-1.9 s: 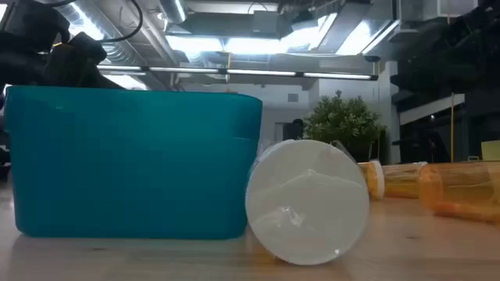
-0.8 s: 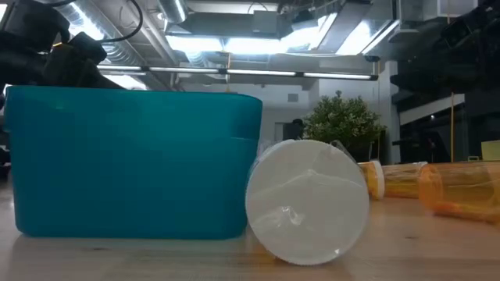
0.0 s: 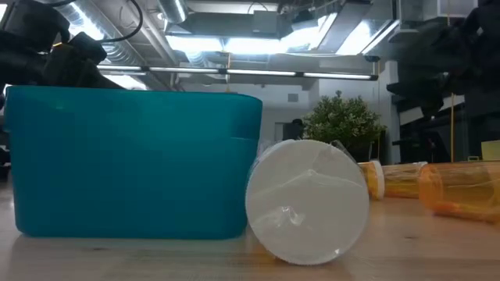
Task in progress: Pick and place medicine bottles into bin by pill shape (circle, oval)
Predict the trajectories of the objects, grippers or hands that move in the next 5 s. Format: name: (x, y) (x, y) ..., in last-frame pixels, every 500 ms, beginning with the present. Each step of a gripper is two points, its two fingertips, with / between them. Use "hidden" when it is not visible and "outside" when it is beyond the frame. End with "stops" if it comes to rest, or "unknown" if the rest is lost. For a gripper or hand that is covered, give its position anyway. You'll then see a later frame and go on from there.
left gripper: (144, 99)/(131, 103) (144, 99)/(131, 103) (144, 99)/(131, 103) (144, 99)/(131, 103) (144, 99)/(131, 103) (144, 99)/(131, 103) (144, 99)/(131, 103) (152, 76)/(142, 68) (162, 47)/(156, 23) (199, 60)/(189, 38) (252, 102)/(234, 94)
right gripper: (393, 59)/(387, 87) (388, 41)/(387, 73) (355, 57)/(357, 79) (325, 66)/(328, 84) (316, 90)/(319, 104) (312, 107)/(318, 120) (305, 98)/(310, 113) (303, 93)/(308, 108) (303, 89)/(307, 106) (307, 79)/(311, 97) (315, 64)/(319, 82)

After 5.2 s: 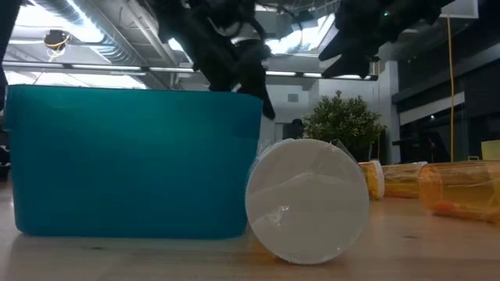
pink medicine bottle: hidden hidden hidden hidden (226, 56) (223, 40) hidden hidden hidden hidden hidden
left gripper: (273, 119)/(252, 116) (275, 153)/(248, 152) (266, 172)/(247, 174) (253, 168)/(244, 169) (234, 94)/(234, 91) (222, 48)/(233, 39) (220, 44)/(232, 28) (223, 52)/(230, 29) (228, 56)/(232, 38) (221, 64)/(222, 51) (211, 73)/(208, 65)
right gripper: (319, 59)/(322, 76) (334, 50)/(335, 68) (338, 52)/(339, 70) (339, 52)/(339, 70) (339, 52)/(339, 69) (339, 52)/(339, 69) (340, 52)/(339, 70) (340, 53)/(340, 71) (342, 87)/(344, 102) (336, 89)/(338, 105) (327, 81)/(330, 98)

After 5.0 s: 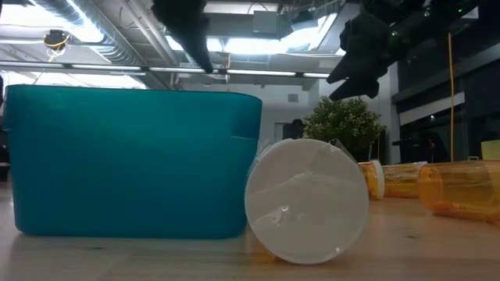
left gripper: (211, 73)/(208, 65) (185, 73)/(186, 62) (181, 67)/(187, 61) (182, 67)/(187, 61) (182, 71)/(184, 64) (180, 81)/(177, 73) (166, 89)/(158, 77) (152, 91)/(142, 80) (144, 96)/(133, 85) (133, 99)/(120, 87) (123, 98)/(111, 90)
right gripper: (327, 81)/(330, 98) (327, 82)/(329, 98) (313, 76)/(338, 92) (307, 118)/(323, 127) (306, 153)/(324, 157) (314, 176)/(348, 180) (322, 183)/(361, 183) (320, 181)/(345, 181) (288, 157)/(298, 160) (241, 103)/(244, 110) (222, 48)/(221, 56)

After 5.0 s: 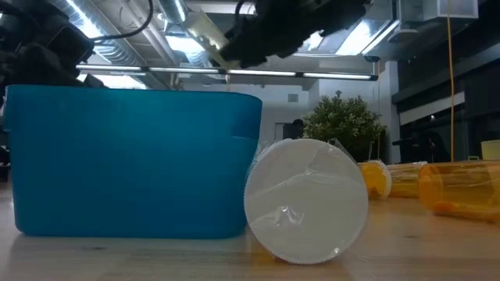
left gripper: (123, 98)/(111, 90) (123, 98)/(111, 90) (123, 93)/(114, 85) (122, 89)/(118, 81) (125, 96)/(115, 88) (130, 98)/(118, 90) stops
right gripper: (222, 48)/(221, 56) (216, 53)/(218, 61) (244, 61)/(246, 70) (264, 89)/(270, 94) (277, 106)/(290, 101) (269, 144)/(282, 144) (255, 153)/(267, 154) (259, 163)/(270, 165) (265, 172)/(275, 174) (265, 166)/(272, 168) (237, 106)/(245, 110)

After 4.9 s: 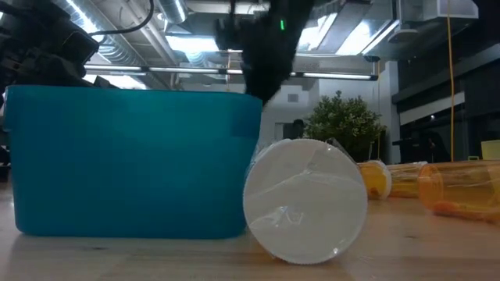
right gripper: (243, 114)/(249, 117) (214, 72)/(228, 80) (217, 71)/(228, 86) (260, 89)/(266, 106) (351, 91)/(359, 90) (373, 97)/(384, 101) (302, 51)/(301, 70) (280, 51)/(281, 76) (281, 88)/(287, 110) (290, 148)/(303, 162) (302, 168)/(323, 178)

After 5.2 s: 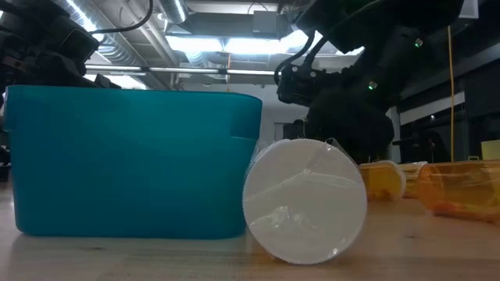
right gripper: (306, 176)/(331, 184) (308, 178)/(322, 184) (287, 169)/(295, 176) (247, 97)/(255, 113) (220, 49)/(229, 71) (216, 39)/(223, 65) (230, 55)/(231, 83) (264, 104)/(268, 126) (292, 150)/(307, 154) (298, 173)/(333, 182) (292, 181)/(336, 192)

